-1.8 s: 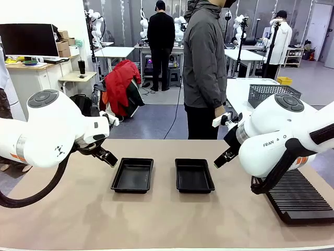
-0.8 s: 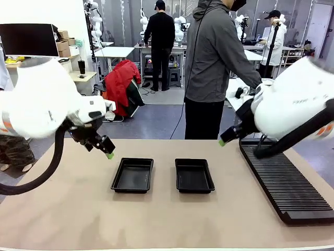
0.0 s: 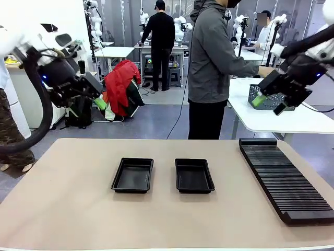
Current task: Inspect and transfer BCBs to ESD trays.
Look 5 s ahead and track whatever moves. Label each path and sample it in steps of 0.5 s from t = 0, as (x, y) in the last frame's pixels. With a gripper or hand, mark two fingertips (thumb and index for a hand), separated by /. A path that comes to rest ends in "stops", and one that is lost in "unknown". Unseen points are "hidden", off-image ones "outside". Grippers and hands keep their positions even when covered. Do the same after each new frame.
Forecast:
hand on the left: (276, 71)/(279, 74) (261, 60)/(265, 61) (258, 62)/(261, 63) (250, 72)/(251, 78) (244, 79)/(243, 89) (246, 73)/(245, 81) (253, 64)/(252, 70) (257, 62)/(258, 66) (258, 63)/(260, 68) (260, 63)/(262, 68) (261, 64)/(264, 70)
hand on the right: outside (256, 58)/(262, 57) (249, 61)/(255, 60) (255, 63)/(265, 58) (260, 64)/(273, 56) (258, 63)/(270, 57) (253, 62)/(260, 62) stops
robot's left gripper: (102, 107)/(80, 114) (89, 90)/(67, 103) (80, 80)/(60, 98) (77, 70)/(58, 89) (77, 69)/(58, 88) (78, 69)/(58, 88) (78, 69)/(58, 88) (76, 67)/(55, 84) (74, 67)/(51, 83) stops
robot's right gripper: (275, 113)/(256, 105) (293, 104)/(275, 88) (307, 98)/(291, 79) (312, 98)/(296, 78) (312, 98)/(296, 79) (321, 90)/(304, 71) (330, 86)/(313, 68) (333, 87)/(315, 70) stops

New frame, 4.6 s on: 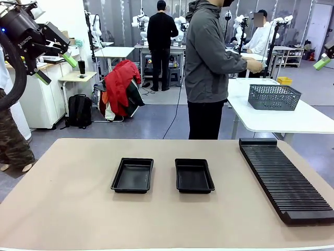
green circuit board: (259, 65) (261, 66) (265, 63) (266, 61) (262, 62) (254, 65) (244, 68) (232, 76) (234, 90) (267, 131) (284, 168)
hand on the left: (260, 63)/(262, 68) (261, 64)/(264, 71) (265, 62)/(266, 68) (266, 62)/(266, 67) (264, 62)/(264, 67) (256, 64)/(257, 69) (245, 66)/(246, 72) (232, 70)/(232, 80) (210, 90)/(210, 100) (184, 113)/(185, 119) (171, 121)/(173, 125)
hand on the right: (252, 62)/(257, 62) (253, 62)/(258, 62) outside outside outside outside (239, 62)/(244, 62) (231, 69)/(236, 70) (235, 84)/(240, 86) (268, 123)/(273, 126) (284, 158)/(288, 162)
robot's left gripper: (74, 67)/(51, 83) (74, 67)/(51, 83) (71, 66)/(47, 80) stops

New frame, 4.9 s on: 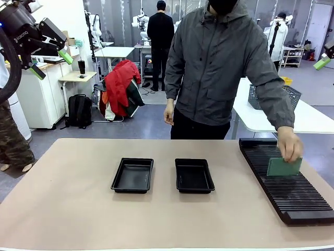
hand on the left: (171, 121)/(173, 125) (169, 121)/(171, 125) (163, 123)/(164, 127) (155, 129)/(156, 132) (161, 130)/(160, 134) (179, 126)/(178, 131) (205, 121)/(203, 125) (230, 100)/(227, 106) (267, 86)/(265, 91) (277, 82)/(276, 88) (280, 81)/(279, 87)
hand on the right: (283, 156)/(288, 161) (285, 164)/(289, 168) (283, 132)/(290, 135) (230, 120)/(233, 122) (226, 116)/(229, 118) outside outside outside outside outside outside
robot's right gripper: (333, 87)/(315, 70) (333, 87)/(315, 70) (333, 87)/(315, 70) (333, 87)/(315, 70) (333, 88)/(315, 73) (333, 95)/(319, 96) (311, 110)/(312, 121) (306, 131)/(319, 146) (295, 148)/(308, 164) (285, 155)/(297, 172) (279, 160)/(289, 176)

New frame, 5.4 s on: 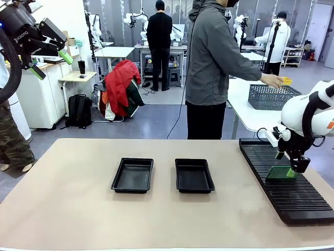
green circuit board: (285, 173) (285, 173) (285, 173) (285, 173) (285, 173) (285, 173) (285, 170) (292, 156) (307, 130) (319, 109) (320, 105)
green circuit board: (279, 86) (269, 70) (263, 60) (264, 61) (263, 61) (262, 62) stops
hand on the left: (283, 80)/(281, 86) (273, 65)/(273, 72) (267, 56)/(269, 63) (266, 56)/(269, 65) (263, 60)/(264, 69) (259, 64)/(258, 72) (258, 66)/(255, 73) (259, 64)/(257, 70) (261, 62)/(260, 68) stops
hand on the right: outside outside (259, 57)/(266, 54) (259, 57)/(269, 53) (259, 59)/(270, 53) (258, 61)/(271, 53) (258, 61)/(270, 56) (258, 59)/(265, 58) (257, 58)/(262, 57) (255, 58)/(261, 58) (254, 59)/(259, 59)
robot's right gripper: (278, 159)/(289, 176) (278, 159)/(289, 175) (277, 162)/(286, 176) (279, 167)/(286, 176) (284, 170)/(287, 174) (286, 172)/(286, 172) (287, 171)/(287, 172) (294, 156)/(294, 157) (310, 128)/(310, 128) (323, 107)/(324, 107) (324, 105)/(325, 105)

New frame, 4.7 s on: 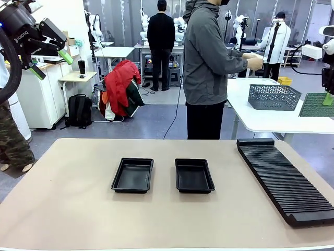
green circuit board: (320, 105) (320, 106) (320, 106) (296, 107) (244, 115) (205, 132) (170, 146) (146, 150) (137, 160) (134, 168) (133, 172)
hand on the left: (261, 60)/(261, 66) (261, 61)/(261, 67) (260, 64)/(263, 71) (259, 63)/(262, 70) (259, 62)/(260, 66) outside outside outside (262, 56)/(264, 61) (258, 61)/(258, 65) (247, 69)/(246, 75)
hand on the right: (254, 59)/(259, 59) (254, 59)/(259, 60) (252, 59)/(258, 60) (247, 60)/(253, 59) outside outside outside outside outside (242, 56)/(248, 54) outside
robot's right gripper: (324, 104)/(325, 105) (324, 105)/(325, 105) (324, 105)/(325, 105) (296, 107)/(296, 107) (246, 116)/(246, 116) (206, 132)/(206, 131) (170, 146)/(170, 145) (146, 150)/(146, 149) (136, 159)/(136, 159) (136, 168)/(135, 168) (134, 171)/(133, 170)

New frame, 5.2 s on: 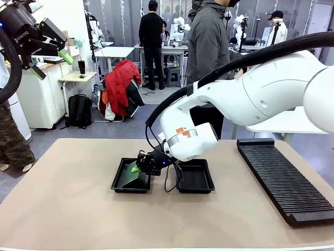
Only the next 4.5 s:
hand on the left: (242, 73)/(240, 79) (222, 110)/(220, 115) (215, 118)/(213, 123) (211, 119)/(209, 124) (210, 120)/(208, 124) outside (238, 96)/(236, 99) outside outside outside
robot's right gripper: (133, 171)/(132, 171) (132, 171)/(132, 171) (132, 172)/(131, 172) (133, 175)/(126, 170) (144, 172)/(127, 162) (160, 164)/(139, 157) (165, 158)/(143, 154) stops

